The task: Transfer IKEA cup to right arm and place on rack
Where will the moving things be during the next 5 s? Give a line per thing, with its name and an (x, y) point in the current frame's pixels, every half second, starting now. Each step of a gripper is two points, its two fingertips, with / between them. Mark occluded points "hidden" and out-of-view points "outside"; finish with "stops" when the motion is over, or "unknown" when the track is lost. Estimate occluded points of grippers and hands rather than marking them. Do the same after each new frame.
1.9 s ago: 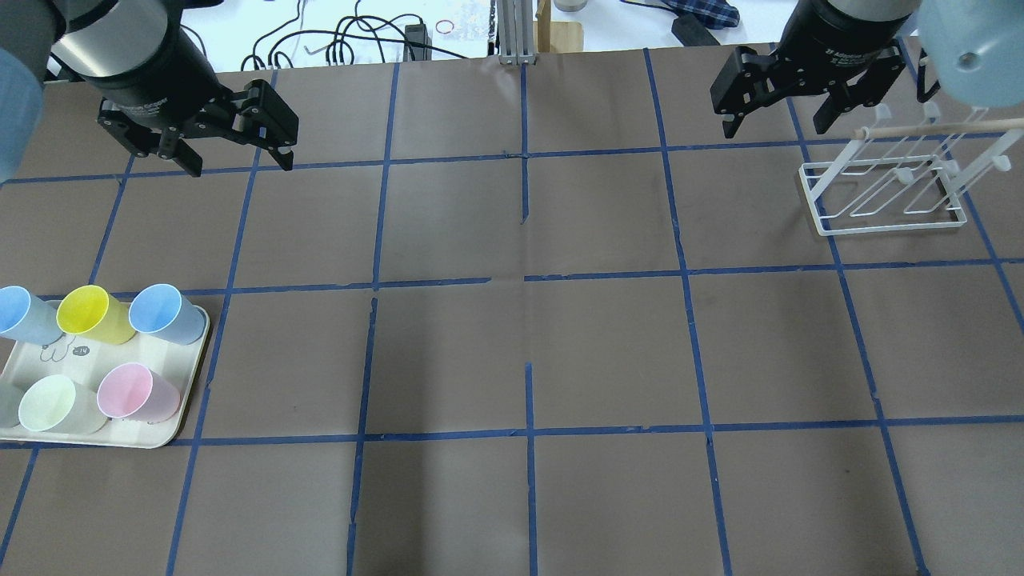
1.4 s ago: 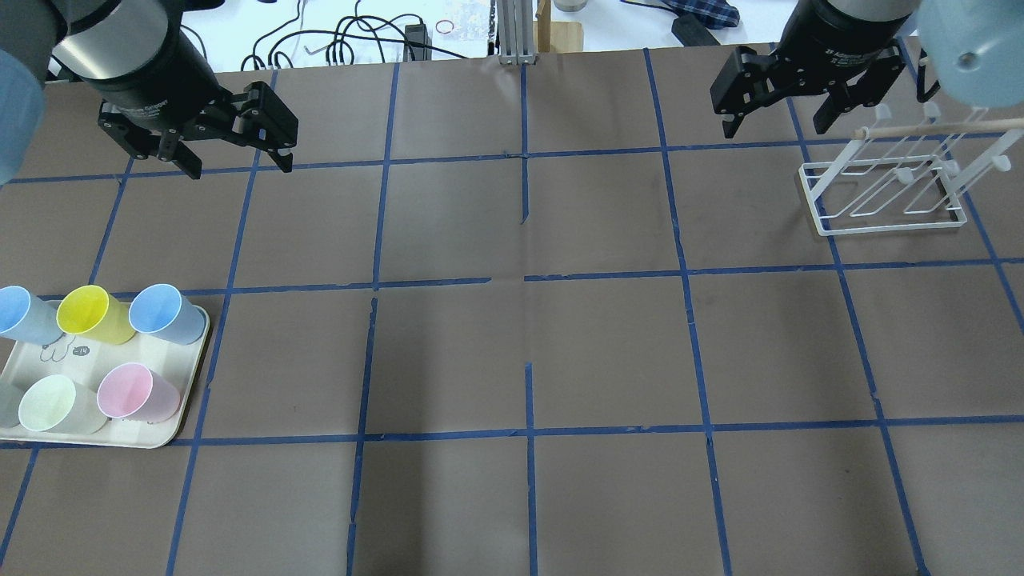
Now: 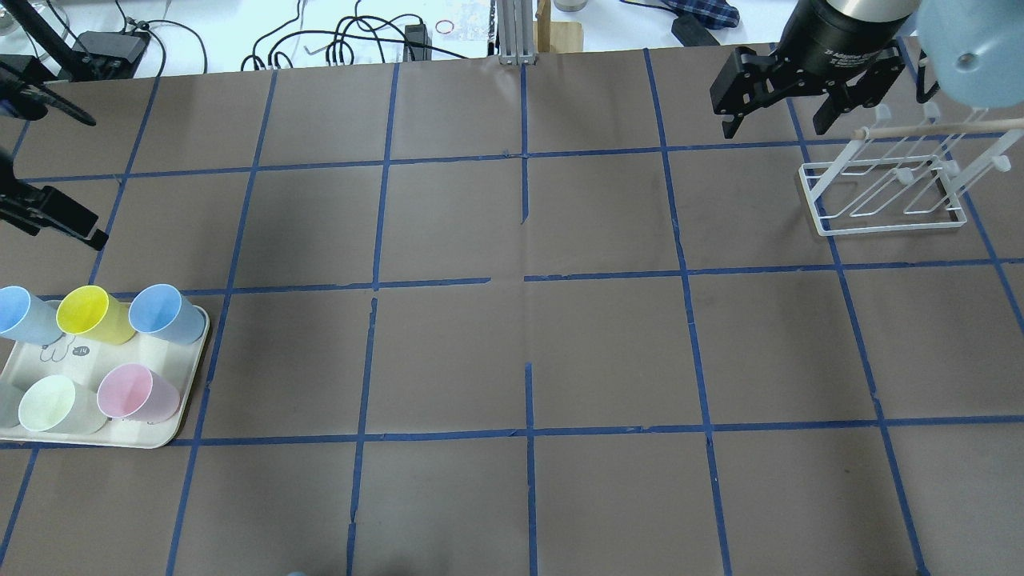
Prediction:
light blue cup: (26, 315) (26, 315) (26, 315) (26, 315) (26, 315) (26, 315) (26, 314) (22, 309) (15, 259) (96, 170) (292, 150)
robot's left gripper: (31, 231)/(89, 245) (21, 228)/(70, 250) (21, 240)/(64, 264) outside outside outside/(8, 311) outside/(8, 310) outside outside (77, 155)/(78, 156) (296, 141)/(298, 141)
robot's right gripper: (729, 131)/(813, 128) (729, 131)/(813, 128) (729, 132)/(813, 129) (729, 133)/(812, 129) (729, 133)/(812, 130) (727, 133)/(810, 130) (722, 133)/(804, 131) (723, 133)/(805, 131) (723, 122)/(801, 130) (720, 109)/(779, 153) (681, 115)/(726, 185)

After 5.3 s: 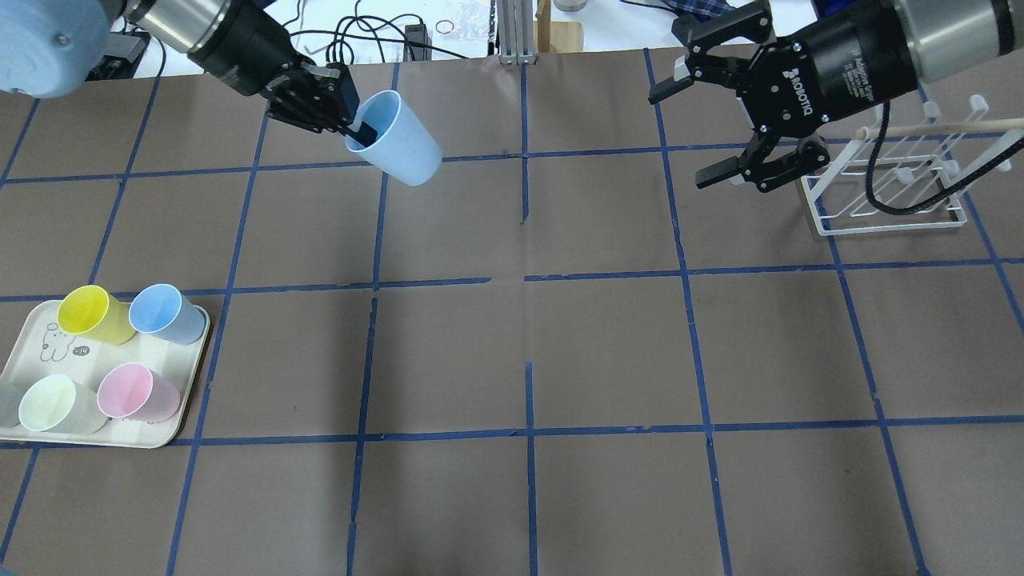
light blue cup: (395, 139) (460, 146) (534, 108) (548, 91) (552, 76) (552, 72) (552, 72) (553, 73) (554, 75) (556, 73) (604, 73)
robot's left gripper: (373, 145)/(375, 144) (473, 150)/(474, 149) (531, 135)/(531, 133) (542, 122)/(542, 120) (544, 111)/(543, 109) (544, 111)/(544, 109) (544, 111)/(544, 108) (545, 110)/(545, 108) (545, 110)/(545, 107) (545, 127)/(541, 86) (523, 143)/(514, 62)
robot's right gripper: (654, 102)/(698, 181) (614, 66)/(648, 158) (608, 33)/(629, 135) (601, 48)/(618, 154) (603, 47)/(619, 151) (607, 11)/(617, 114) (593, 17)/(607, 119) (561, 29)/(578, 132) (553, 39)/(567, 120) (559, 37)/(572, 113) (610, 20)/(620, 94)

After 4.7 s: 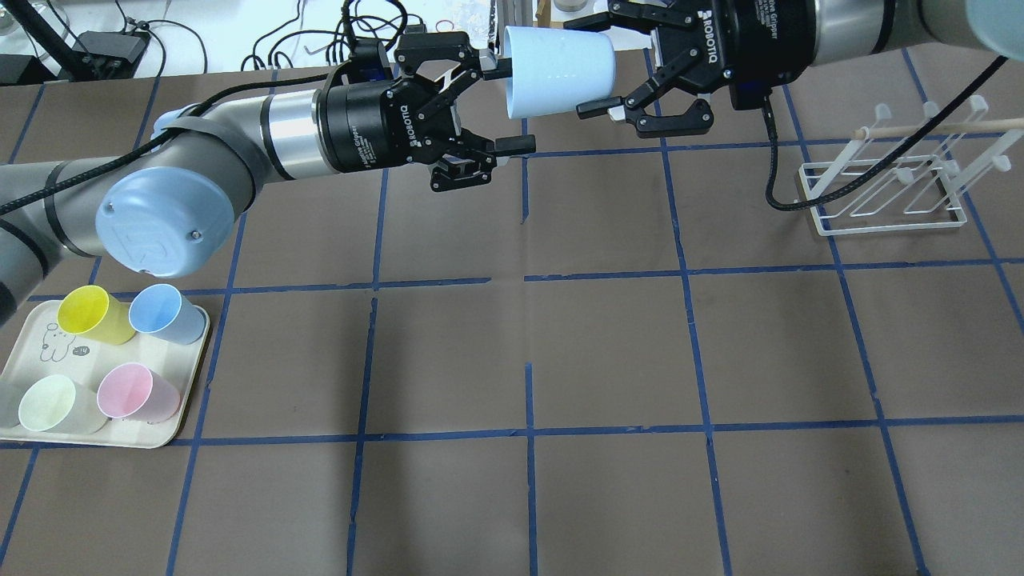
light blue cup: (558, 70) (636, 75) (710, 132) (790, 171) (877, 161) (940, 153) (943, 151) (933, 154) (916, 159) (903, 163) (893, 194)
robot's left gripper: (539, 139)/(533, 71) (496, 148)/(488, 62) (438, 197)/(456, 134) (367, 237)/(416, 205) (296, 185)/(368, 179) (259, 164)/(341, 162) (236, 160)/(319, 156) (224, 157)/(308, 151) (211, 143)/(295, 136) (213, 151)/(296, 144) (214, 155)/(296, 145)
robot's right gripper: (567, 33)/(578, 108) (640, 27)/(654, 99) (697, 95)/(730, 147) (770, 153)/(820, 178) (859, 137)/(913, 143) (930, 135)/(982, 133) (928, 134)/(977, 130) (917, 138)/(964, 134) (894, 147)/(939, 143) (884, 148)/(930, 142) (889, 131)/(952, 123)

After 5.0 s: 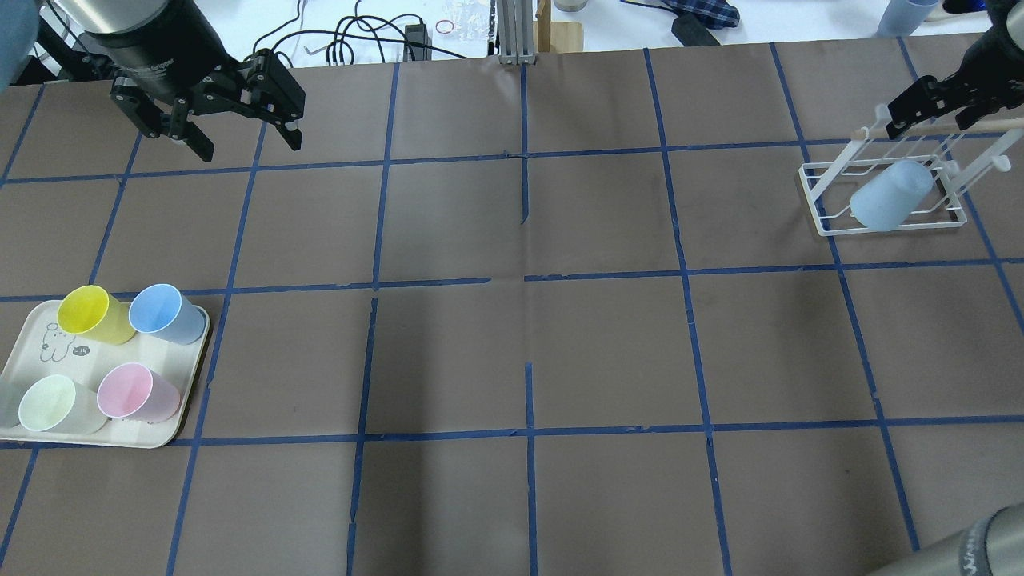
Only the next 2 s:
robot's right gripper: (888, 132)/(952, 123) (901, 119)/(971, 111) (833, 106)/(910, 99) (741, 123)/(825, 114) (716, 147)/(803, 134)

